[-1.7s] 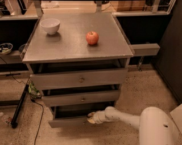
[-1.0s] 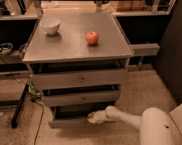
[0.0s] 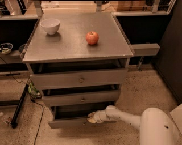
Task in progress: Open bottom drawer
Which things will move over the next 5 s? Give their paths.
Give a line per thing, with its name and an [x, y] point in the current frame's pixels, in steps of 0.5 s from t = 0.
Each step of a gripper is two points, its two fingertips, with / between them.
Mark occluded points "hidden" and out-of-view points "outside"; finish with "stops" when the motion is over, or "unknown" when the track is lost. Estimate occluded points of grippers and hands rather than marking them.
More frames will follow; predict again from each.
white robot gripper: [87, 119]/[88, 116] [87, 119]/[88, 116] [88, 119]/[88, 117] [88, 120]/[88, 117] [87, 122]/[88, 117] [87, 128]/[92, 111] [86, 129]/[94, 109] stops

